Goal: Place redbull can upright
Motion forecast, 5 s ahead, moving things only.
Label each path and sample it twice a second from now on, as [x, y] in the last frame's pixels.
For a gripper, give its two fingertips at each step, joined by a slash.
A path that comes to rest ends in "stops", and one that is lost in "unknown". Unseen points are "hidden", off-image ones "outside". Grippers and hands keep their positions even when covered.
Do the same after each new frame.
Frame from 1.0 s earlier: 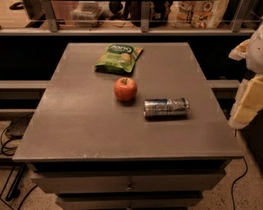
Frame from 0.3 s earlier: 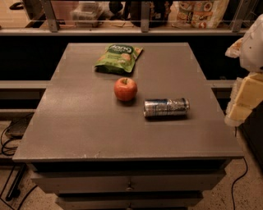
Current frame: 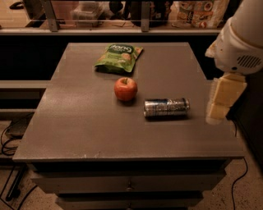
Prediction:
silver and blue Red Bull can: [166, 107] [166, 107] [166, 107] [166, 107] [166, 107] [166, 107] [166, 107] [167, 104] [167, 99] [170, 96] [174, 94]
white gripper with yellow fingers: [212, 122]/[211, 103] [187, 121]/[186, 102] [180, 122]/[179, 102] [171, 126]/[171, 104] [162, 130]/[163, 105] [161, 129]/[162, 106] [159, 117]/[161, 103] [160, 111]/[162, 97] [159, 105]/[162, 90] [164, 102]/[167, 88] [169, 99]/[171, 86]

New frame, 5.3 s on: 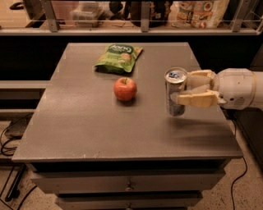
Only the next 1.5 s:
silver and blue Red Bull can: [176, 92] [173, 95] [170, 97] [168, 99]
white gripper with yellow fingers: [173, 98]/[174, 84] [170, 99]/[172, 87] [168, 101]/[171, 89] [166, 102]/[170, 91]

